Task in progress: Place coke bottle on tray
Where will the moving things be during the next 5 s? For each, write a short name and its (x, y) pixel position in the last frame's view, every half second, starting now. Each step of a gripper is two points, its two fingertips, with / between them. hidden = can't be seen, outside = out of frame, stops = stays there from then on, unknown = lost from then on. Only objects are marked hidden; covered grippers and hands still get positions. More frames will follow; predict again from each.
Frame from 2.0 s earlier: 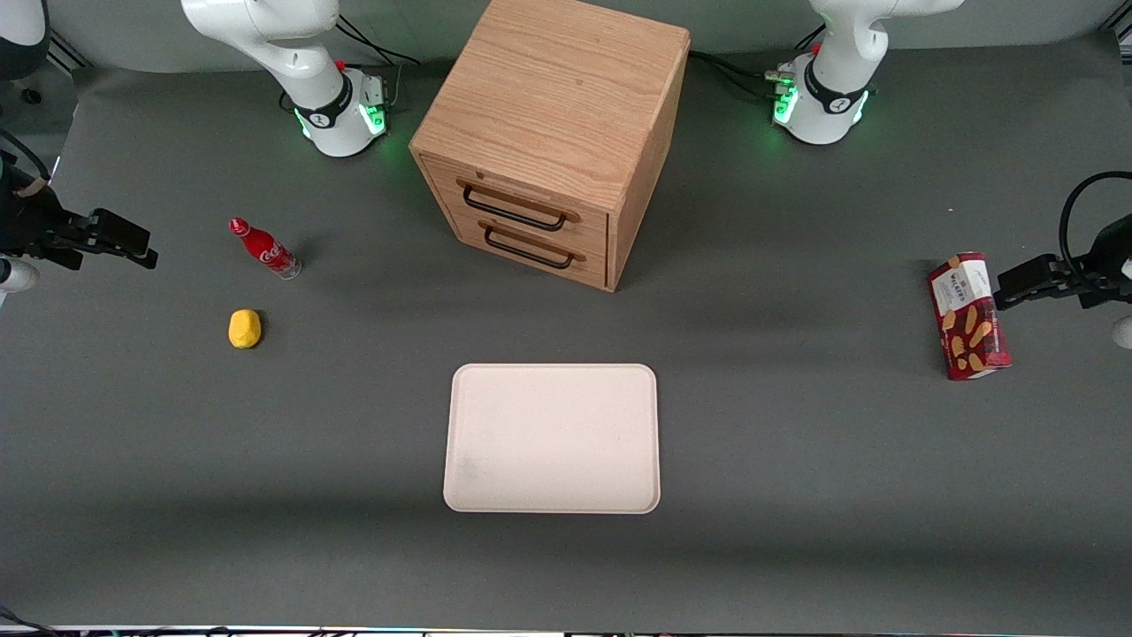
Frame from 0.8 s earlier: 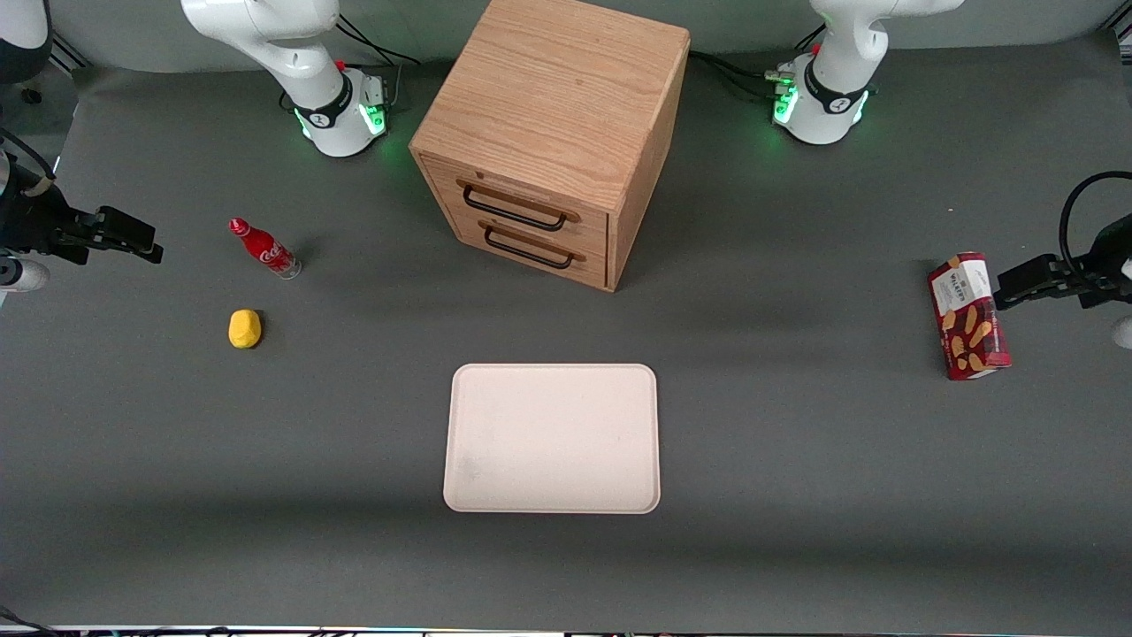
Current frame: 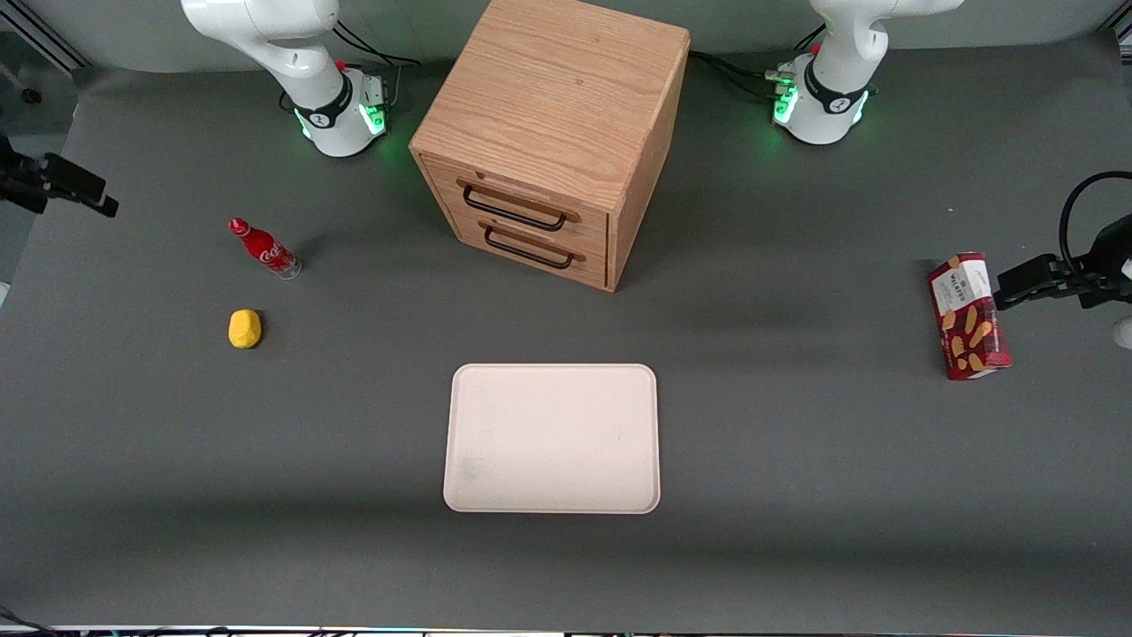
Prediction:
gripper: (48, 208)/(114, 212) (64, 154)/(127, 155) (87, 145)/(148, 146) (121, 176)/(176, 178) (167, 205)/(217, 206) (202, 221)/(248, 223) (217, 232)/(261, 234) (221, 235)/(264, 237) (227, 234)/(265, 236) (244, 231)/(258, 232) (229, 228)/(244, 228)

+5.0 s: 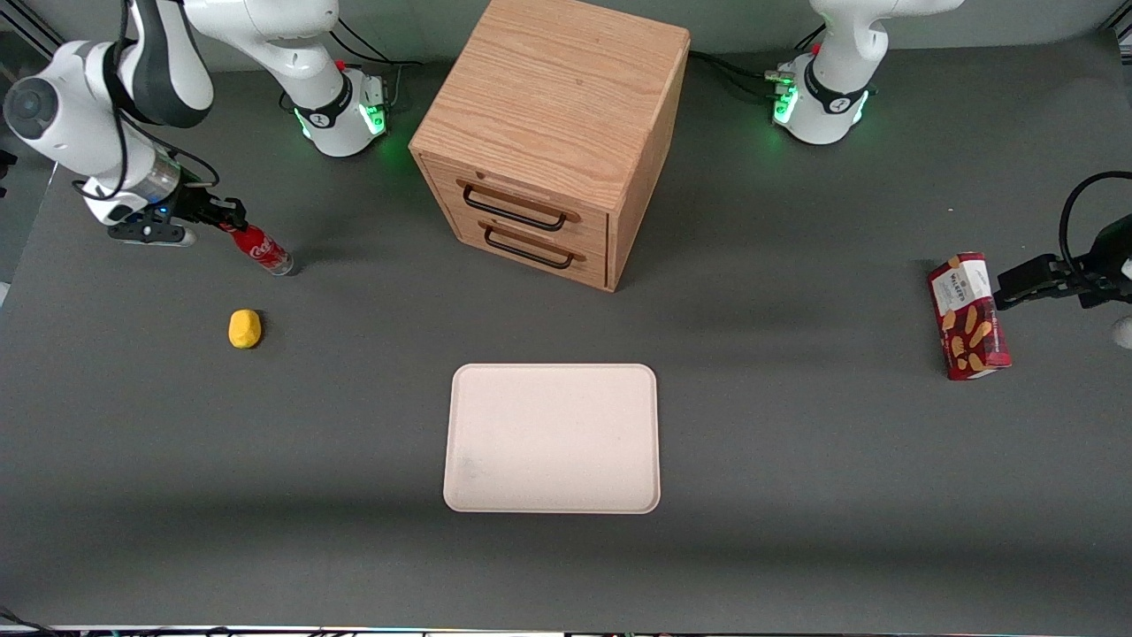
red coke bottle: (260, 246) (204, 236) (147, 193) (121, 170) (158, 218) (247, 280) (341, 308) (431, 325) (446, 367) (460, 411) (469, 431)
gripper: (228, 227)/(244, 228) (169, 214)/(186, 215) (100, 163)/(119, 164) (71, 139)/(92, 140) (104, 189)/(126, 188) (198, 255)/(221, 250) (303, 287)/(326, 285) (402, 305)/(424, 306) (414, 349)/(435, 351) (435, 392)/(455, 395) (449, 415)/(467, 417)

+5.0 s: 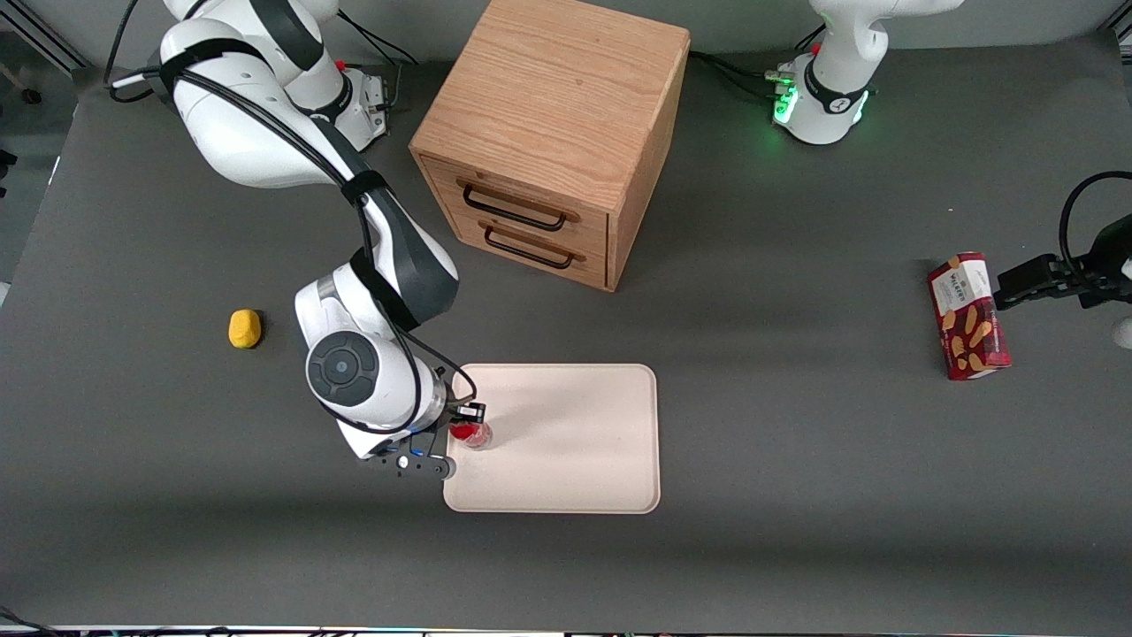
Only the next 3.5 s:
gripper: (449, 415)/(467, 418) (450, 417)/(467, 420) (442, 418)/(469, 422) (420, 408)/(475, 415) (376, 343)/(439, 350) (321, 248)/(394, 254) (271, 200)/(346, 204) (147, 189)/(223, 188)

